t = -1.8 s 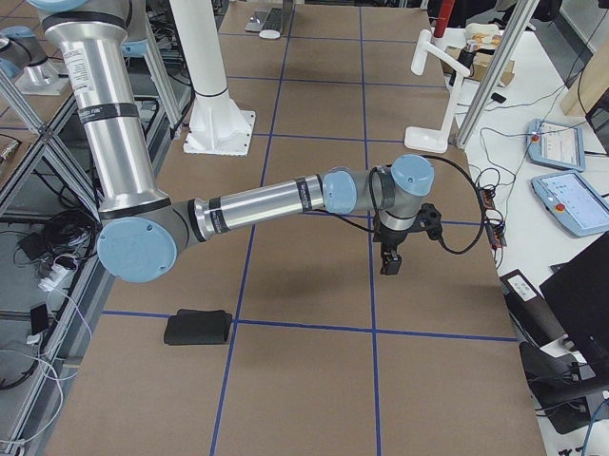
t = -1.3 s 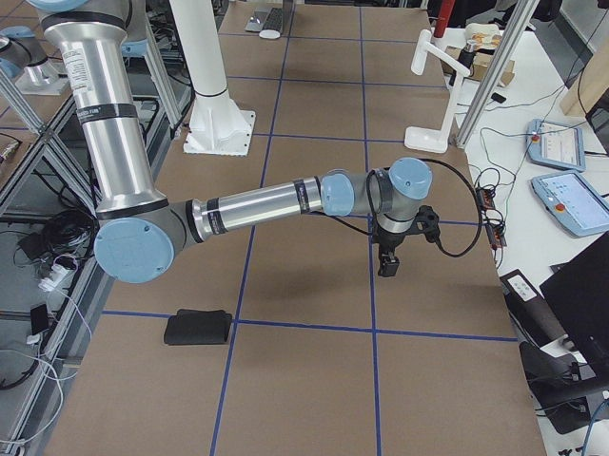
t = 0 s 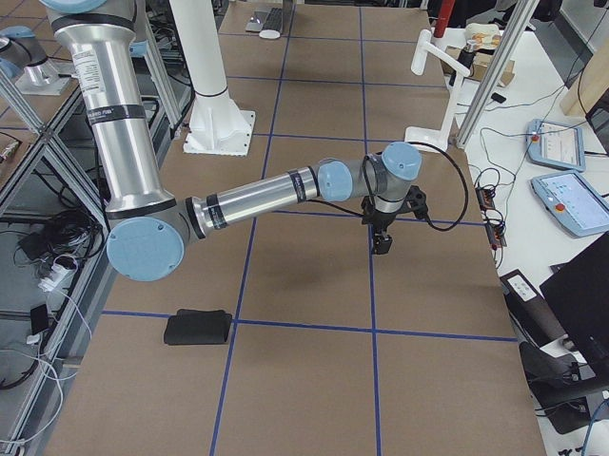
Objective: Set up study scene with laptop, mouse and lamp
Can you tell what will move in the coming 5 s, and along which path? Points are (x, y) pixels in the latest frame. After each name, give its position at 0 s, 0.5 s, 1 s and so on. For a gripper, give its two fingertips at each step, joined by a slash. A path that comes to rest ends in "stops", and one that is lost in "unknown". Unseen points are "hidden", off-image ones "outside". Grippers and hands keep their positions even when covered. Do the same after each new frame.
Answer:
grey laptop: (272, 19) (272, 19) (272, 19) (272, 19) (272, 19) (272, 19) (272, 19) (272, 19) (272, 19) (280, 15) (299, 13)
robot's right gripper: (365, 225)/(375, 252) (363, 223)/(372, 250) (362, 221)/(371, 248) (361, 211)/(369, 238) (358, 208)/(366, 235) stops

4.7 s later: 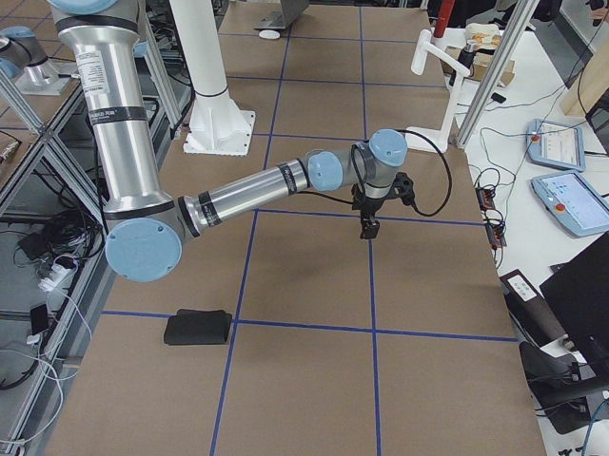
grey laptop: (284, 13) (306, 12) (329, 11) (352, 11) (359, 37) (362, 66) (358, 89) (355, 113) (356, 124) (358, 129) (360, 132)
robot's left gripper: outside outside outside outside outside (370, 19)/(371, 18) (373, 44)/(375, 44) (369, 63)/(371, 63) (377, 76)/(378, 76) (381, 86)/(383, 86) (382, 91)/(384, 90)
robot's right gripper: (355, 210)/(363, 237) (356, 210)/(364, 236) (356, 211)/(364, 237) (360, 213)/(368, 239) (361, 214)/(369, 240) (360, 216)/(368, 242) (359, 220)/(366, 246) stops

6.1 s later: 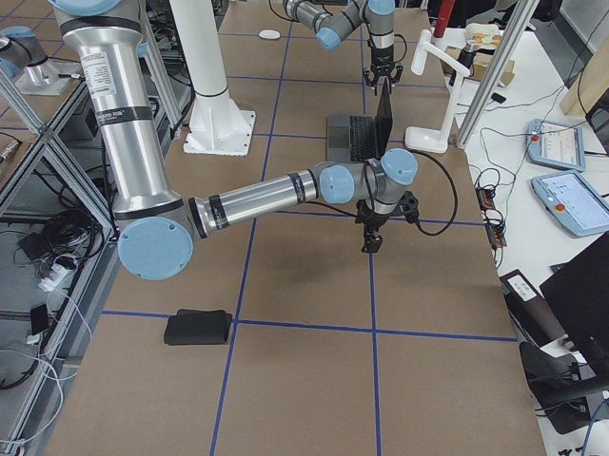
robot's left gripper: (375, 88)/(388, 86) (346, 58)/(369, 54) (330, 38)/(349, 39) (324, 28)/(335, 34) (324, 25)/(333, 34) (325, 25)/(333, 33) (326, 23)/(333, 30) (325, 21)/(333, 27) stops
robot's right gripper: (358, 224)/(365, 250) (359, 222)/(366, 248) (360, 219)/(367, 246) (357, 216)/(362, 242) (321, 243)/(328, 269) (269, 278)/(282, 304) (239, 293)/(254, 318) (235, 299)/(251, 322) (226, 303)/(241, 324) (215, 307)/(229, 327) (212, 306)/(226, 326)

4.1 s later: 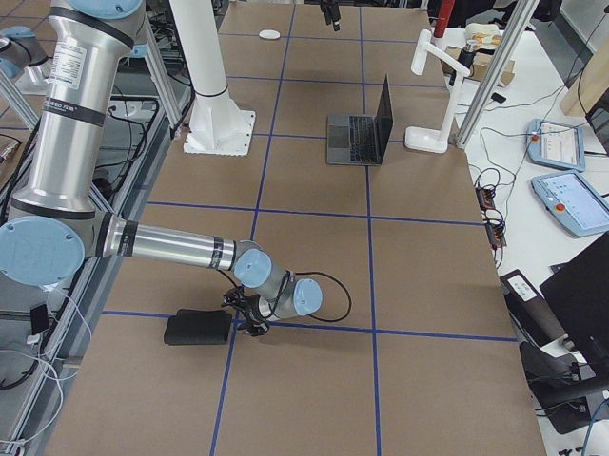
black mouse pad: (198, 327) (198, 327) (198, 327) (198, 327) (198, 327) (197, 324) (195, 320) (195, 317) (201, 310) (216, 298) (255, 273)
robot's right gripper: (223, 304)/(239, 326) (214, 307)/(228, 327) (212, 306)/(226, 326) (209, 310)/(222, 329) (206, 312)/(218, 330) (206, 307)/(217, 324) (207, 307)/(215, 319) (211, 312)/(211, 312) (214, 301)/(214, 301) (227, 279)/(227, 279) (275, 255)/(275, 255)

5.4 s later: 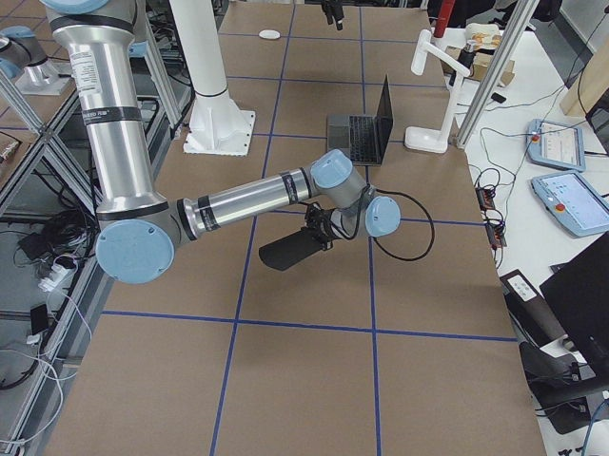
black mouse pad: (290, 250) (306, 240) (321, 231) (336, 221) (339, 211) (340, 202) (341, 196) stops
robot's right gripper: (303, 229)/(303, 230) (331, 221)/(331, 222) (347, 215)/(348, 215) (351, 201)/(351, 202) (354, 190)/(354, 190) (356, 179)/(356, 180) (357, 164)/(357, 173) (365, 148)/(364, 171) (381, 150)/(379, 176) (380, 183)/(379, 209) (382, 219)/(382, 247)

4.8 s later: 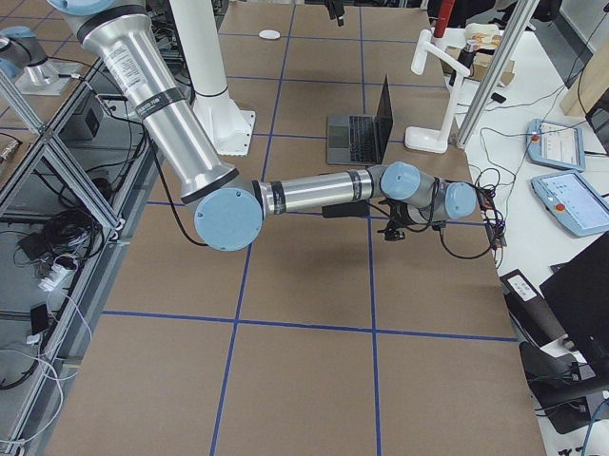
robot's left gripper: (331, 14)/(338, 20) (333, 12)/(335, 23) (323, 12)/(321, 23) (306, 9)/(304, 17) (290, 7)/(289, 14) (283, 11)/(282, 18) (278, 18)/(277, 25) (275, 22)/(274, 29) (275, 26)/(272, 34) (272, 26)/(269, 34) (270, 26)/(267, 33)
robot's right gripper: (380, 205)/(380, 231) (384, 237)/(386, 266) (389, 250)/(394, 280) (393, 250)/(398, 281) (391, 242)/(396, 272) (387, 237)/(391, 266) (384, 238)/(389, 267) stops

